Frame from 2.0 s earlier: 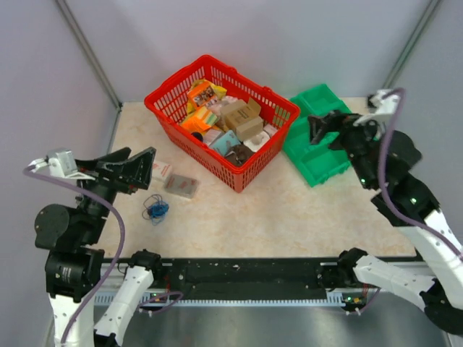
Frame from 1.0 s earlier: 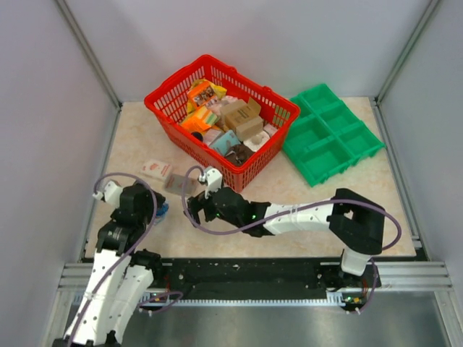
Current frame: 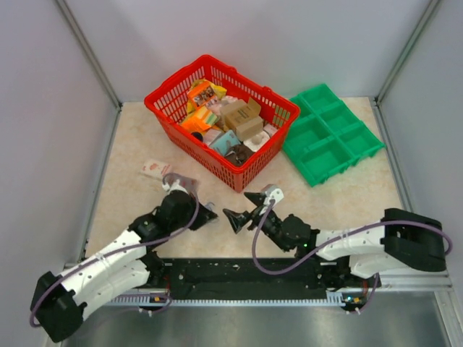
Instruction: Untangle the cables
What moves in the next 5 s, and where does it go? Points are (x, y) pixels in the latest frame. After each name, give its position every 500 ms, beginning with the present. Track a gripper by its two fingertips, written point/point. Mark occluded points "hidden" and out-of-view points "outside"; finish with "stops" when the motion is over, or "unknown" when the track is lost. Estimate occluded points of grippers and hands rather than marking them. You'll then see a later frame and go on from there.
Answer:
thin blue cable: (208, 212) (230, 218) (231, 213) (230, 211) (229, 213) (230, 213) (241, 205) (282, 179) (337, 156) (290, 193) (269, 205)
thin blue cable: (207, 214) (228, 220) (229, 215) (228, 213) (225, 214) (215, 217) (218, 220) (218, 218) (218, 218) (228, 215) (229, 215)
tangled thin dark cables: (205, 215) (228, 220) (229, 215) (228, 213) (224, 214) (212, 216) (214, 218) (214, 218) (214, 217) (225, 215) (226, 215)
robot's left gripper: (215, 215)/(215, 215) (245, 220)/(245, 220) (240, 215)/(240, 215) (237, 213)/(237, 213) (230, 214)/(238, 211) (213, 206)/(217, 203) (220, 214)/(220, 214) (217, 214)/(217, 214) (216, 214)/(216, 214) (216, 200)/(222, 197) (252, 201)/(257, 206)
robot's right gripper: (224, 208)/(244, 193) (247, 227)/(261, 216) (239, 236)/(249, 225) (237, 222)/(244, 214) (239, 216)/(239, 216) (248, 217)/(248, 217) (271, 192)/(271, 192) (311, 165)/(311, 164) (343, 153)/(343, 153) (292, 184)/(293, 184) (275, 194)/(275, 194)

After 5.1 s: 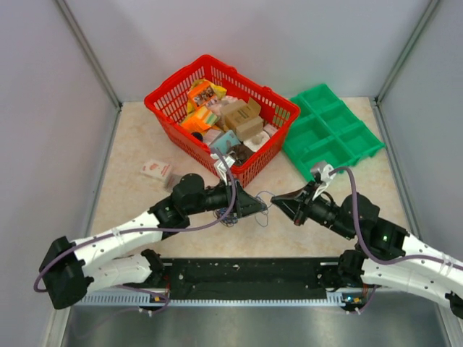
thin blue cable: (264, 208) (275, 204) (273, 201) (270, 216) (277, 221) (281, 225) (280, 227) (277, 228) (274, 227) (282, 212) (294, 192)
robot's left gripper: (260, 201)/(265, 205) (261, 205)/(261, 205) (251, 212)/(251, 212) (254, 211)/(254, 211) (270, 218)/(270, 218) (270, 225)/(273, 226) (252, 216)/(263, 219) (238, 206)/(247, 212) (229, 201)/(239, 207) (225, 202)/(235, 208) (220, 203)/(230, 208)
robot's right gripper: (272, 198)/(272, 198) (282, 193)/(283, 192) (332, 168)/(332, 168) (280, 200)/(291, 194) (287, 209)/(302, 211) (292, 221)/(308, 226) (284, 223)/(305, 224) (274, 228)/(298, 225) (269, 227)/(291, 222) (283, 218)/(283, 218) (328, 162)/(328, 162)

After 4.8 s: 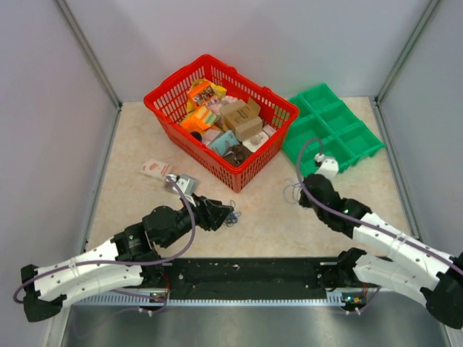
thin blue cable: (294, 192) hidden hidden (357, 145) stops
thin blue cable: (229, 215) (229, 215) (229, 215) (229, 215) (229, 215) (229, 215) (229, 215) (232, 214) (237, 217) (238, 217) (245, 212)
tangled thin dark cables: (226, 215) (226, 215) (226, 215) (226, 215) (226, 215) (226, 215) (227, 215) (231, 215) (236, 217) stops
robot's left gripper: (222, 202)/(232, 207) (220, 208)/(230, 213) (220, 210)/(230, 215) (217, 210)/(227, 215) (211, 218)/(221, 219) (214, 224)/(223, 219) (220, 219)/(225, 216) (226, 218)/(226, 218) (232, 220)/(232, 220) (233, 219)/(233, 219) (229, 219)/(229, 219)
robot's right gripper: (303, 191)/(303, 191) (357, 135)/(357, 135) (369, 135)/(370, 135) (356, 129)/(371, 138) (304, 168)/(321, 172) (253, 220)/(263, 218) (245, 213)/(252, 215) (246, 214)/(252, 218) (242, 216)/(247, 220) (244, 218)/(244, 219) (262, 207)/(262, 207)

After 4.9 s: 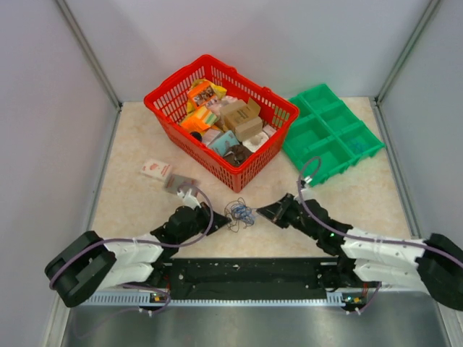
thin blue cable: (243, 213) (259, 205) (307, 188) (330, 186) (351, 188) (410, 191) (406, 187) (316, 198) (287, 217) (283, 222) (280, 227)
tangled thin dark cables: (237, 215) (229, 213) (221, 215) (217, 215) (216, 214) (207, 212) (201, 211) (204, 210) stops
robot's left gripper: (230, 219)/(230, 219) (218, 217)/(218, 217) (202, 215)/(202, 215) (195, 218)/(195, 218) (190, 215)/(190, 215) (187, 214)/(187, 214) (186, 212)/(186, 212) (192, 213)/(192, 213) stops
robot's right gripper: (258, 210)/(258, 210) (301, 195)/(301, 195) (350, 174)/(350, 175) (392, 171)/(392, 171) (426, 174)/(426, 174) outside (428, 172)/(429, 173) (327, 175)/(327, 175) (296, 207)/(296, 207) (292, 217)/(306, 220) (282, 221)/(303, 222)

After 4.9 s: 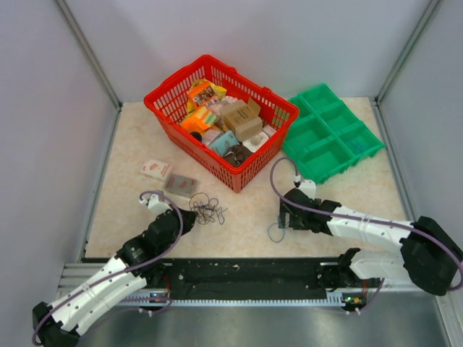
thin blue cable: (279, 228) (282, 220) (284, 215) hidden hidden hidden (357, 144) stops
tangled thin dark cables: (207, 210) (207, 210) (208, 210) (212, 210) (215, 210) (217, 211) (225, 215) (247, 226) (254, 230) (253, 225) (251, 221)
robot's left gripper: (195, 212)/(195, 212) (195, 212)/(195, 212) (196, 212)/(196, 212) (201, 216)/(201, 216) (205, 215)/(205, 215) (206, 216)/(206, 216) (214, 219)/(214, 219) (241, 225)/(241, 225) (250, 227)/(250, 227) (244, 220)/(249, 221) (245, 225)/(245, 225)
robot's right gripper: (282, 221)/(305, 222) (291, 221)/(292, 221) (309, 185)/(309, 185) (374, 132)/(375, 133) (373, 134)/(373, 134) (358, 130)/(372, 139) (282, 190)/(296, 192) (251, 221)/(261, 217) (257, 218)/(260, 215) (258, 211)/(258, 210) (257, 199)/(257, 198)

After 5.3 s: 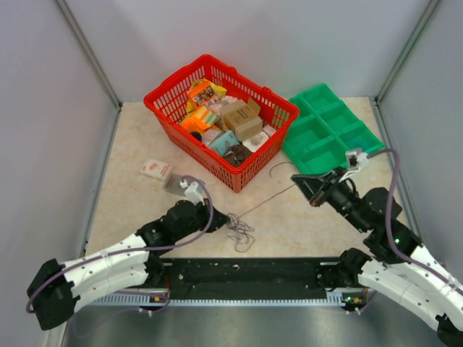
tangled thin dark cables: (248, 218) (238, 210) (262, 211) (277, 213) (277, 212) (275, 211) (265, 202) (272, 203) (294, 213) stops
robot's left gripper: (229, 218)/(229, 218) (213, 205)/(213, 205) (205, 214)/(213, 212) (233, 224)/(243, 226) (257, 227)/(265, 229) (252, 227)/(253, 227) (215, 209)/(215, 209) (198, 206)/(199, 206) (219, 212)/(227, 213) (267, 232)/(273, 234) (252, 226)/(252, 226)
robot's right gripper: (292, 175)/(292, 175) (321, 181)/(321, 181) (330, 174)/(330, 174) (335, 171)/(335, 171) (333, 172)/(333, 172) (341, 171)/(342, 171) (369, 171)/(369, 171) (364, 168)/(364, 168) (360, 168)/(360, 168) (350, 168)/(350, 168) (354, 169)/(355, 169)

